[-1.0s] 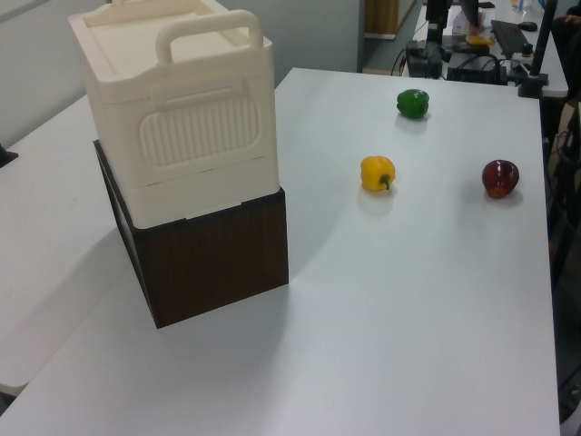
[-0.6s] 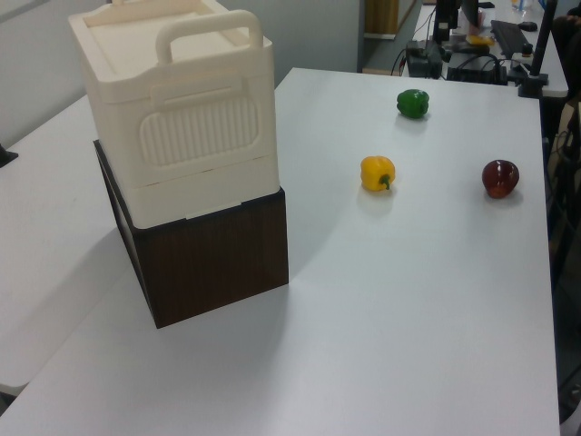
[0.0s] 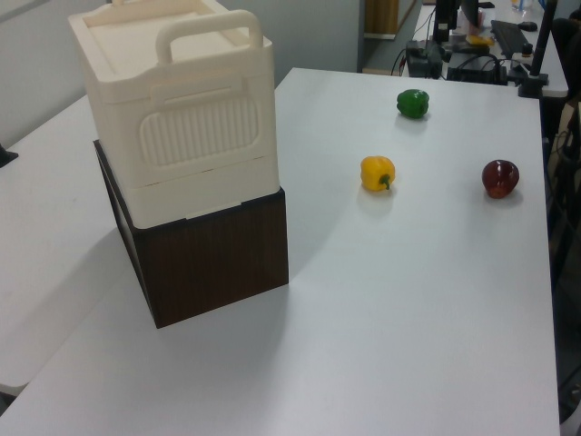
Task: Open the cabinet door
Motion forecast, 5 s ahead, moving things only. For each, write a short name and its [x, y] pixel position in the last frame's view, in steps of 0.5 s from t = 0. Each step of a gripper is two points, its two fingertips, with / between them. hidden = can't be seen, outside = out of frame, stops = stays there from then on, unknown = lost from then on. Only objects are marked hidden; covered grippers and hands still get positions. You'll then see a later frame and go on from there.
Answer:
gripper: [455, 30]/[447, 42] [454, 31]/[446, 43] [446, 42]/[439, 53] [418, 61]/[416, 67] [350, 77]/[351, 87] [318, 87]/[321, 96] [299, 93]/[304, 104] [286, 96]/[290, 108] [269, 106]/[271, 116] stops

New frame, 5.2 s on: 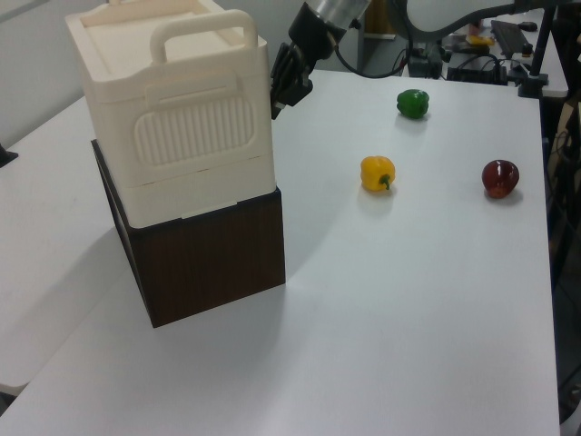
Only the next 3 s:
cream plastic cabinet door: hidden hidden [273, 89] [294, 73] [294, 56] [285, 49] [280, 46]
gripper: [267, 110]/[269, 117] [268, 112]/[269, 116] [301, 102]/[302, 106] [366, 65]/[367, 70] [409, 41]/[403, 55] [433, 36]/[419, 49] [441, 29]/[426, 42]

